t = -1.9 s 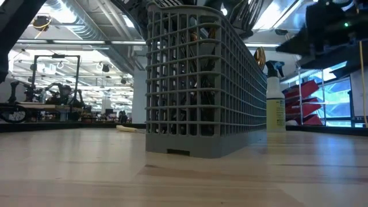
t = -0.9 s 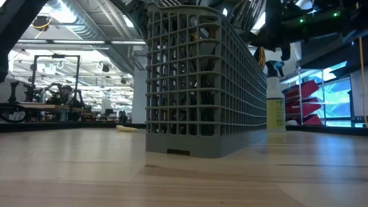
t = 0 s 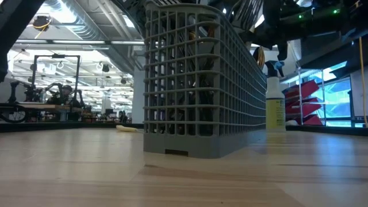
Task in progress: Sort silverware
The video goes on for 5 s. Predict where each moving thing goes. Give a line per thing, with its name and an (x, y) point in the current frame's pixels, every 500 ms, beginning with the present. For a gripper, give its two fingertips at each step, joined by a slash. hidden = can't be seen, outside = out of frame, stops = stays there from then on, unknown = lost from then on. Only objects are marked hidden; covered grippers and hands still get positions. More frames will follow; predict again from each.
robot's left gripper: (250, 46)/(252, 44) (248, 48)/(254, 45) (246, 44)/(252, 41) (221, 10)/(226, 10) (176, 29)/(179, 26) (148, 87)/(149, 87) (132, 105)/(127, 107) (131, 115)/(122, 117) (134, 119)/(122, 121) (133, 128)/(121, 130) (127, 129)/(121, 129)
robot's right gripper: (240, 35)/(240, 35) (239, 35)/(239, 35) (239, 35)/(239, 35) (237, 35)/(237, 35) (238, 27)/(238, 27) (237, 29)/(237, 29) (238, 34)/(238, 34) (240, 39)/(240, 39) (239, 42)/(239, 42) stops

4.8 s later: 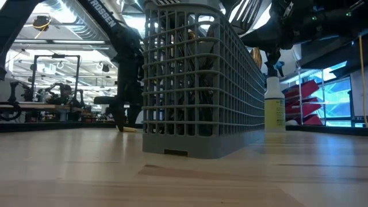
cream-handled knife: (134, 129) (129, 123) (121, 124) (113, 129) stops
robot's left gripper: (130, 128)/(121, 129) (119, 128)/(117, 128) (118, 88)/(118, 88) (131, 19)/(131, 19) (140, 37)/(135, 33) (125, 99)/(112, 100) (114, 129)/(99, 132) (113, 130)/(101, 132) (109, 129)/(104, 130) (108, 129)/(106, 129) (110, 129)/(107, 130)
robot's right gripper: (239, 43)/(239, 43) (239, 43)/(239, 43) (239, 41)/(239, 41) (239, 39)/(239, 39) (239, 36)/(239, 36) (239, 35)/(239, 35) (239, 36)/(239, 36) stops

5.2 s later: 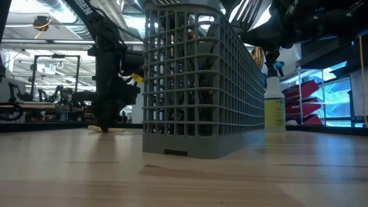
robot's left gripper: (110, 131)/(105, 131) (105, 136)/(103, 136) (105, 129)/(105, 129) (110, 105)/(110, 105) (105, 122)/(99, 124) (95, 128)/(89, 129) (93, 130)/(90, 131) (94, 127)/(94, 127) (95, 125)/(95, 125) (94, 127)/(94, 127) (89, 131)/(89, 131)

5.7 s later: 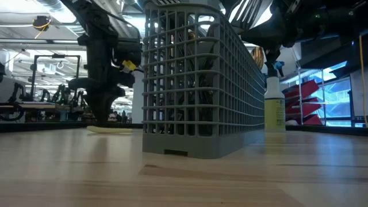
cream-handled knife: (120, 131) (120, 131) (120, 131) (120, 131) (119, 131) (119, 131) (118, 131) (128, 121) (147, 83) hidden hidden
robot's left gripper: (104, 122)/(101, 122) (132, 118)/(129, 117) (118, 110)/(117, 110) (103, 126)/(102, 128) (100, 131)/(96, 131) (100, 136)/(98, 137) (102, 137)/(101, 138) (116, 124)/(116, 124) (148, 81)/(149, 82) (157, 12)/(159, 13) outside
robot's right gripper: (240, 37)/(240, 37) (240, 37)/(240, 37) (241, 39)/(241, 39) (241, 36)/(241, 36) (241, 36)/(241, 36) (241, 36)/(241, 36) (241, 36)/(241, 36) (241, 36)/(241, 36) (242, 7)/(242, 7) outside outside

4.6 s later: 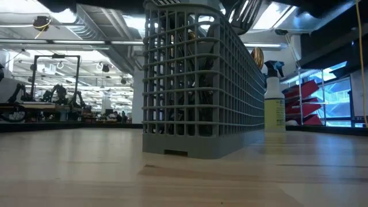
robot's left gripper: (160, 5)/(162, 6) outside outside outside outside outside outside outside (188, 17)/(195, 17) (186, 23)/(193, 23) (186, 26)/(193, 26)
robot's right gripper: outside outside outside outside outside outside outside outside outside (236, 49)/(236, 49) (228, 61)/(228, 62)

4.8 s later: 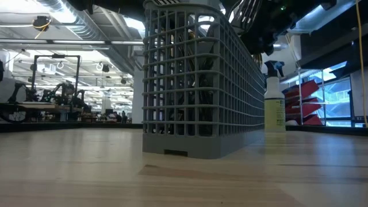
gray cutlery basket: (201, 85) (208, 86) (208, 86) (208, 86) (208, 86) (208, 86) (208, 86) (208, 86) (183, 91) (174, 103) (179, 107)
robot's left gripper: (186, 26)/(193, 26) (185, 28)/(192, 29) (185, 28)/(192, 29) (185, 30)/(192, 31) (184, 33)/(191, 34) (172, 21)/(179, 23) (129, 5)/(128, 4) (112, 98)/(112, 98) (94, 101)/(94, 101) (61, 101)/(61, 101) (93, 93)/(93, 93)
robot's right gripper: (227, 59)/(228, 59) (229, 63)/(230, 64) (226, 58)/(230, 59) (213, 21)/(215, 19) (200, 34)/(200, 33) outside outside (287, 124)/(287, 124) (217, 114)/(217, 114) (182, 106)/(182, 105) (185, 103)/(185, 103)

